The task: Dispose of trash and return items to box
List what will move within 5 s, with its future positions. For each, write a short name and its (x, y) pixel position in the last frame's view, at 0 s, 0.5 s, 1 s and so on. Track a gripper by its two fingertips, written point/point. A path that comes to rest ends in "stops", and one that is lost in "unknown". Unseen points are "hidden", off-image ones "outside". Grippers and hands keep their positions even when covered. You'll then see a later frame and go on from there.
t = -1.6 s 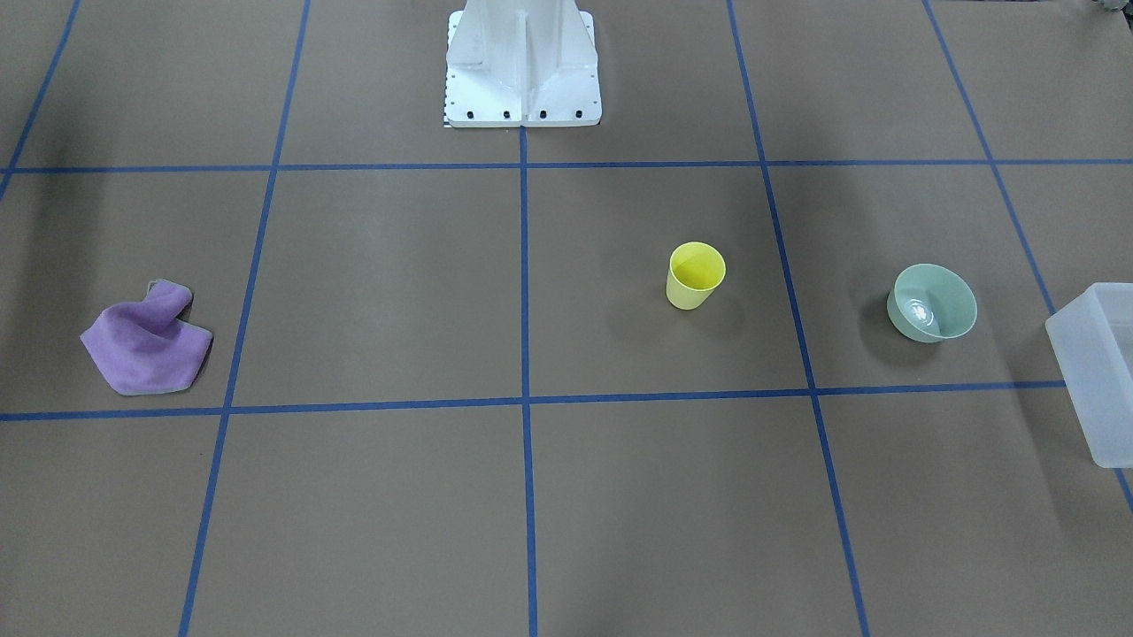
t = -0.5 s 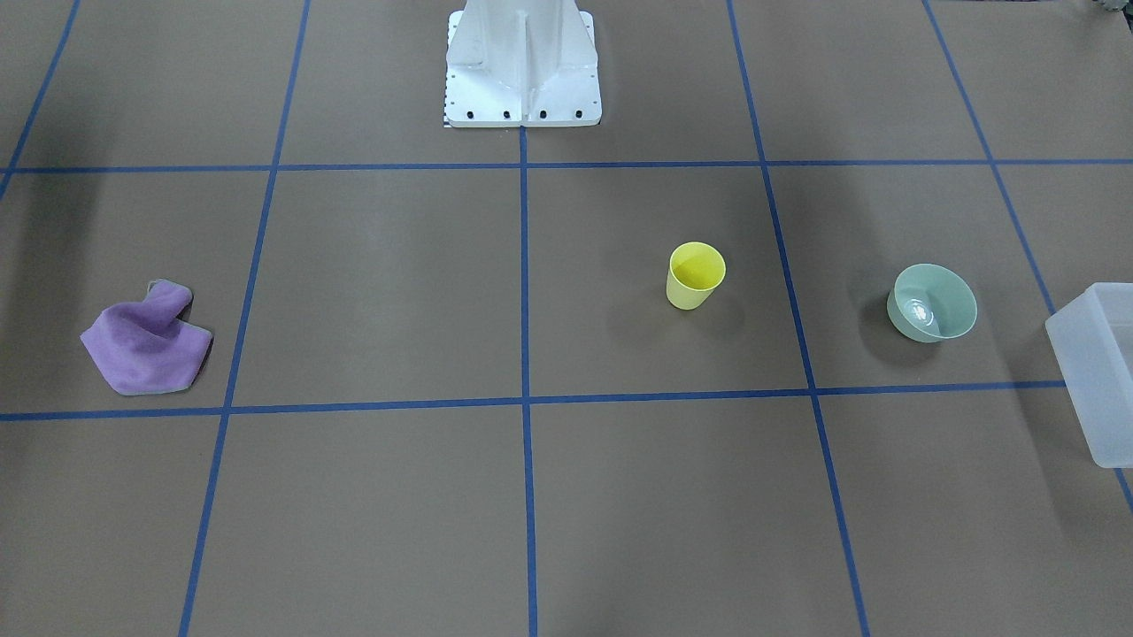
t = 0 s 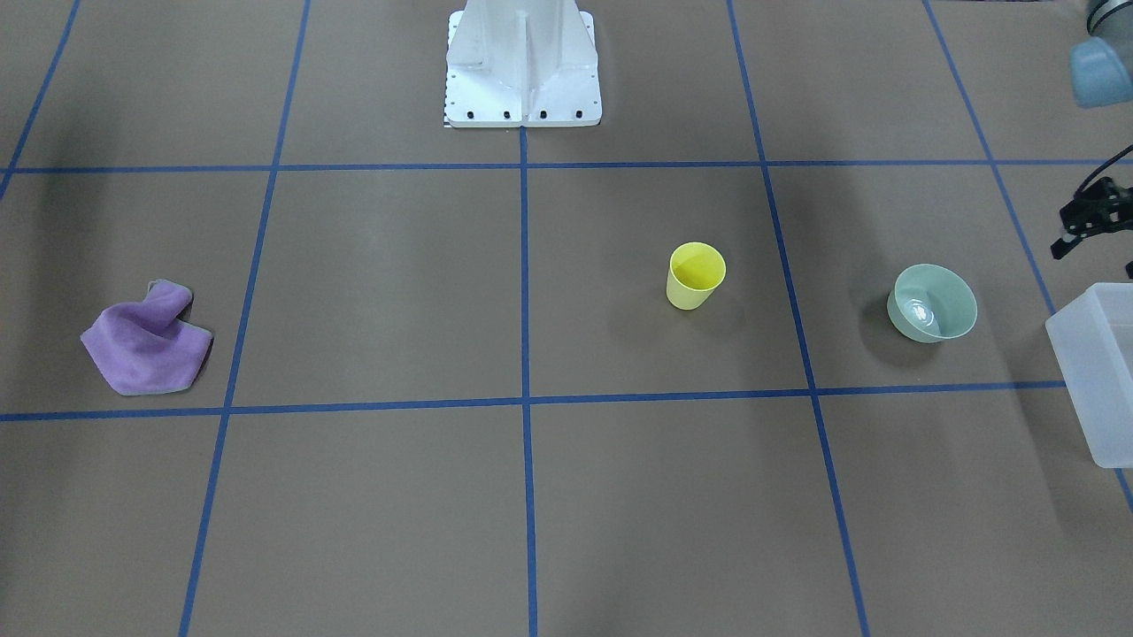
robot's left gripper: (1126, 275)/(1057, 256) (1034, 310)/(974, 296) (987, 323)/(955, 315) (958, 313)/(956, 313) (1025, 307)/(1024, 307) outside outside outside outside outside outside

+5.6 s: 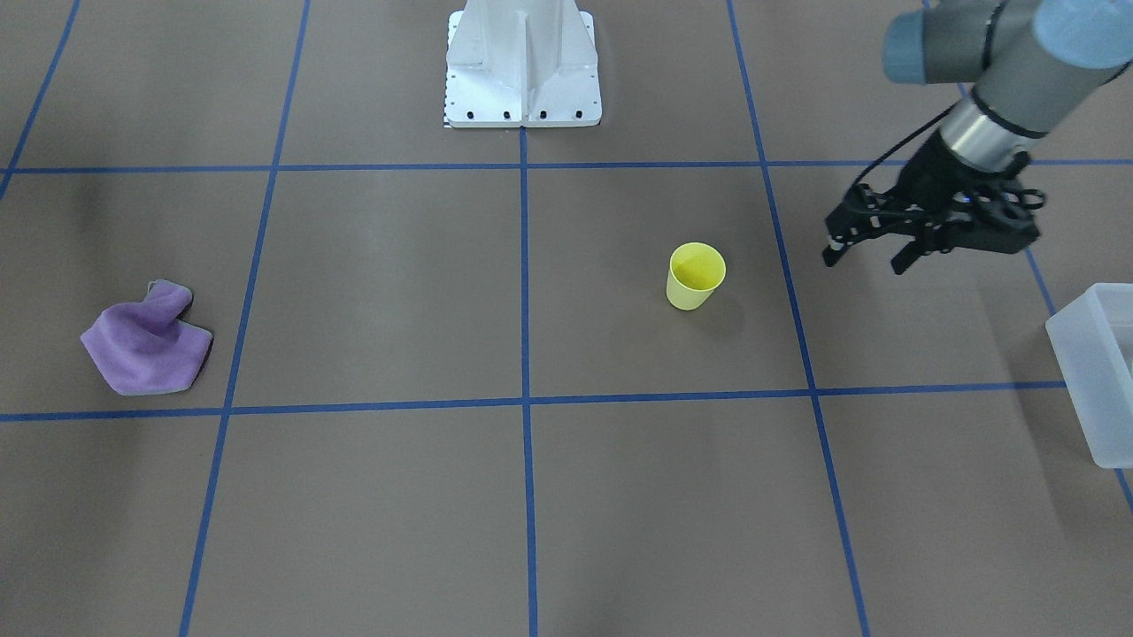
yellow cup: (694, 276) (694, 276) (696, 276) (723, 277) (750, 278) hidden hidden hidden hidden hidden hidden
robot's left gripper: (881, 270)/(817, 262) (764, 263)/(704, 258) (741, 269)/(690, 266) (720, 271)/(699, 269) (740, 269)/(738, 269) (940, 290)/(938, 290) outside outside outside outside outside
robot's right gripper: outside outside (5, 238)/outside (5, 238)/outside (5, 238)/outside (21, 240)/outside (126, 259)/(42, 263) (192, 266)/(112, 268) stops

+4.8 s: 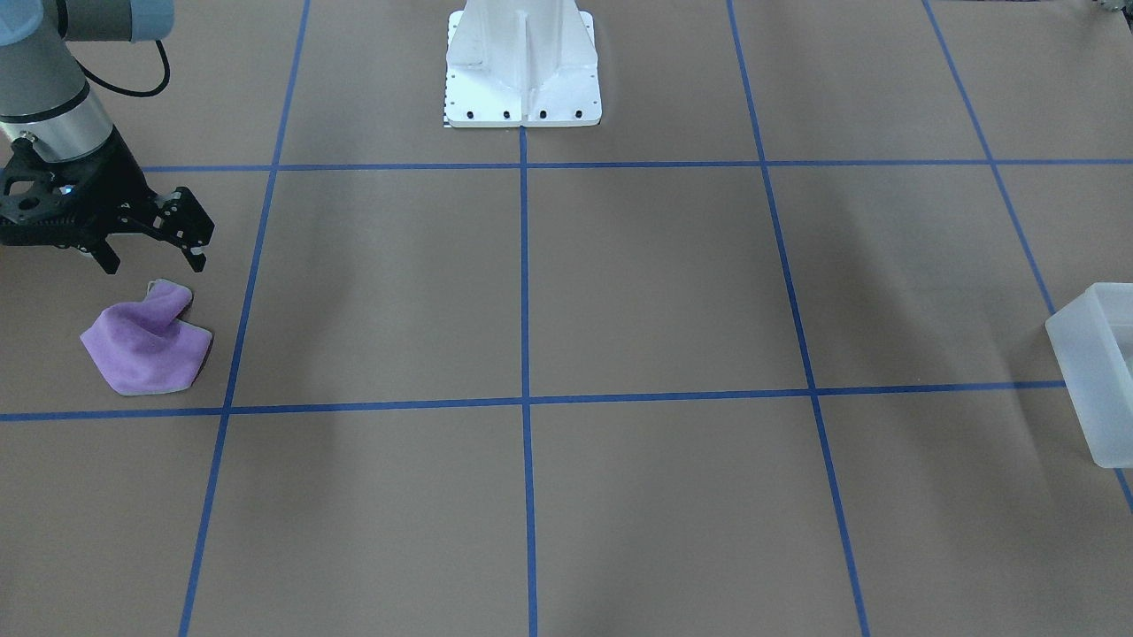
purple cloth: (147, 343) (147, 343) (147, 343) (147, 343) (147, 343) (147, 343) (147, 343) (125, 344) (70, 345) (15, 347) hidden
robot's right gripper: (198, 268)/(118, 269) (193, 266)/(111, 273) (152, 257)/(68, 268) (129, 291)/(50, 306) (115, 332)/(64, 341) (116, 331)/(83, 336) (129, 317)/(75, 326) (129, 319)/(95, 324) (103, 316)/(100, 316) outside outside

